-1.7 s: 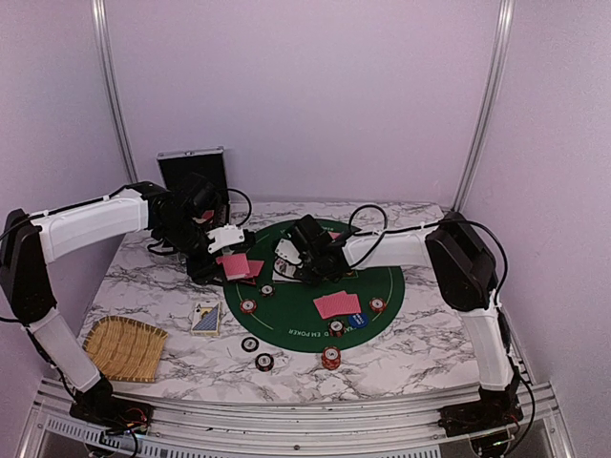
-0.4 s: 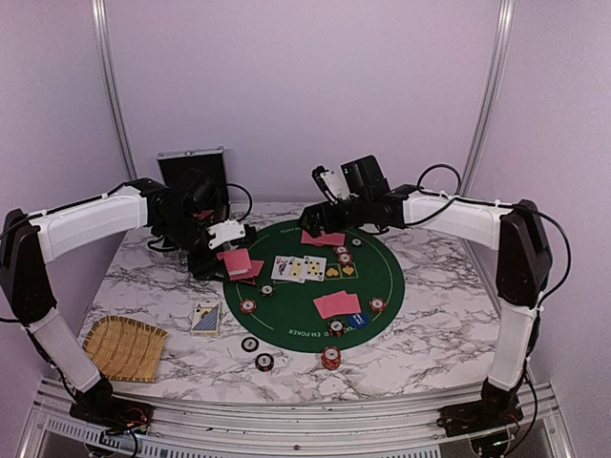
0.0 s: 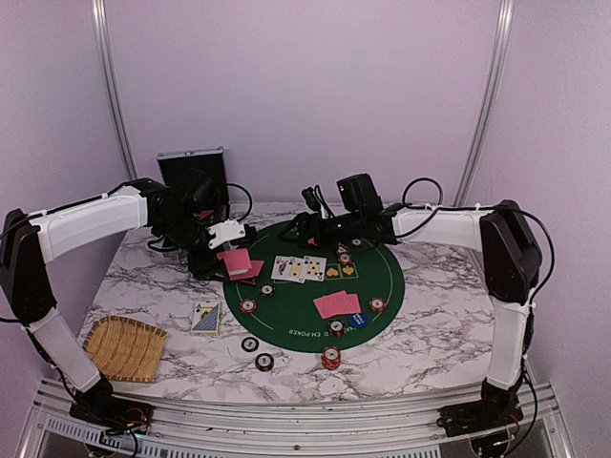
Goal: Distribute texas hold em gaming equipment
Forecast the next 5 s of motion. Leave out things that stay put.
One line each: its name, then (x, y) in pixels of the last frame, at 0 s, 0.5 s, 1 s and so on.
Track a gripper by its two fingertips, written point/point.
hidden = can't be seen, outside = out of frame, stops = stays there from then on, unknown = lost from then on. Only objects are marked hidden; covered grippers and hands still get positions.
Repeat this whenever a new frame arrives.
red-backed playing card: (237, 260) (238, 257) (238, 256) (240, 255) (241, 254) (243, 257) (250, 255) (255, 257) (269, 254) (308, 255) (317, 263)
robot's right gripper: (280, 237)/(299, 244) (257, 257)/(270, 272) (251, 254)/(261, 272) (239, 250)/(248, 268) (229, 251)/(238, 269) (233, 256)/(241, 270) (247, 252)/(251, 259) (256, 254)/(257, 256) (268, 249)/(268, 249) (307, 250)/(307, 250) (318, 261)/(318, 261)

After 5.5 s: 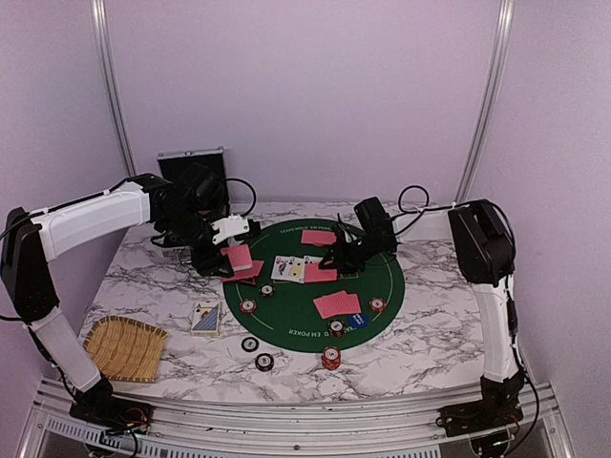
red-backed card deck: (239, 258) (239, 258) (239, 258) (239, 256) (241, 254) (243, 251) (243, 253) (242, 254) (241, 255) (238, 255) (221, 256)
red-backed playing card: (239, 256) (239, 256) (239, 256) (239, 254) (241, 252) (243, 249) (247, 250) (252, 251) (264, 249) (288, 248) (322, 261)
robot's left gripper: (227, 253)/(232, 275) (227, 253)/(232, 275) (228, 253)/(232, 275) (228, 252)/(233, 274) (231, 247)/(235, 269) (231, 247)/(236, 269) (231, 247)/(236, 269) (231, 249)/(236, 271) (230, 250)/(235, 272) (226, 249)/(231, 270) (208, 254)/(215, 273)
robot's right gripper: (321, 267)/(328, 270) (326, 263)/(337, 266) (321, 232)/(339, 239) (267, 236)/(280, 249) (254, 241)/(265, 256) (236, 250)/(247, 266) (233, 250)/(243, 264) (251, 249)/(257, 258) (268, 248)/(268, 250) (301, 239)/(301, 239) (327, 258)/(327, 258)

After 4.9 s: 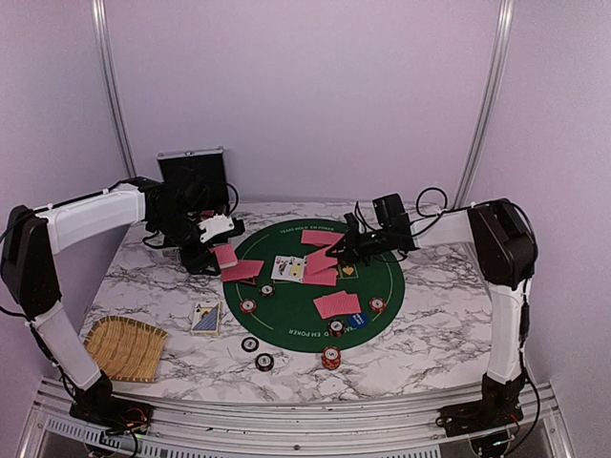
red-backed card deck: (224, 256) (206, 259) (195, 264) (194, 272) (197, 280) (201, 285) stops
red-backed playing card: (322, 260) (322, 270) (321, 275) stops
robot's left gripper: (212, 253)/(218, 273) (191, 257)/(199, 275) (182, 267)/(191, 285) (182, 268)/(191, 286) (187, 280)/(195, 298) (190, 283)/(199, 302) (189, 271)/(200, 297) (166, 226)/(187, 247) (136, 244)/(164, 250) (136, 246)/(164, 247) (123, 261)/(153, 259)
robot's right gripper: (327, 254)/(327, 255) (328, 267)/(330, 269) (323, 269)/(333, 273) (328, 255)/(348, 259) (331, 245)/(352, 250) (335, 249)/(356, 254) (338, 242)/(362, 248) (359, 221)/(389, 229) (429, 238)/(461, 246) (462, 248)/(493, 259) (450, 260)/(484, 263)

